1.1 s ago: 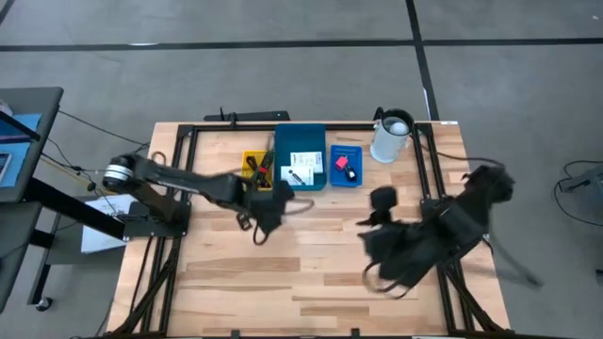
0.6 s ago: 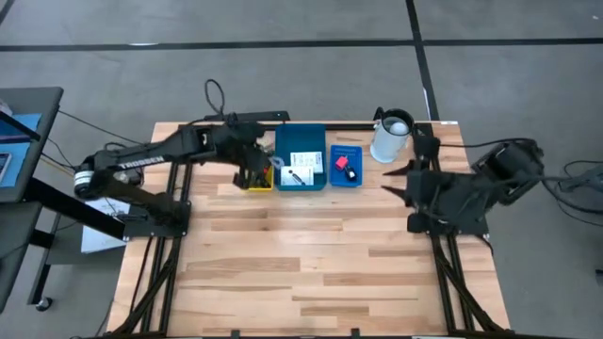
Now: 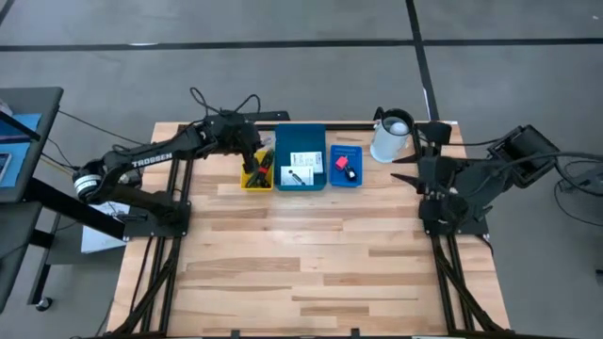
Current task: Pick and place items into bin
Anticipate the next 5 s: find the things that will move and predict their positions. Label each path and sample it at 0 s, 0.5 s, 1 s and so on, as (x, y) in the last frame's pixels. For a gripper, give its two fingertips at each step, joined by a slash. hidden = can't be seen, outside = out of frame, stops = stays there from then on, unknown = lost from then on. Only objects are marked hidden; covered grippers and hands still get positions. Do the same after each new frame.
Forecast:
coiled grey cable: (263, 146) (259, 153) (257, 158) (254, 162) stops
robot's left gripper: (264, 142)/(264, 143) (260, 153)/(260, 154) (256, 154)/(258, 157) (258, 157)/(262, 164) (235, 144)/(238, 153) (230, 165)/(232, 174) (235, 179)/(236, 188) (235, 188)/(235, 199) (237, 192)/(237, 202) (237, 200)/(237, 211) (229, 206)/(229, 216)
robot's right gripper: (391, 173)/(392, 163) (397, 169)/(398, 158) (397, 164)/(398, 154) (396, 161)/(398, 151) (399, 185)/(399, 175) (440, 205)/(433, 195) (445, 205)/(437, 197) (411, 240)/(406, 231) (395, 243)/(391, 235) (391, 238)/(387, 231) (390, 238)/(387, 231)

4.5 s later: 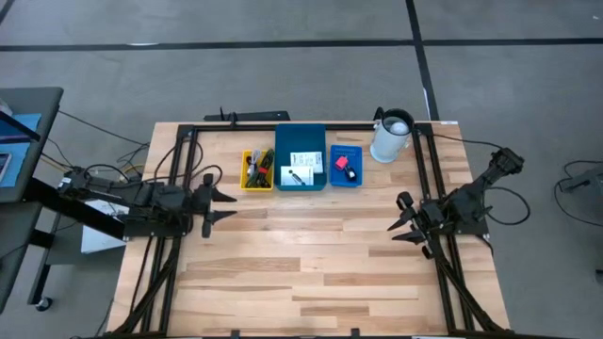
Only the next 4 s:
robot's left gripper: (237, 200)/(237, 211) (229, 206)/(229, 216) (225, 203)/(225, 213) stops

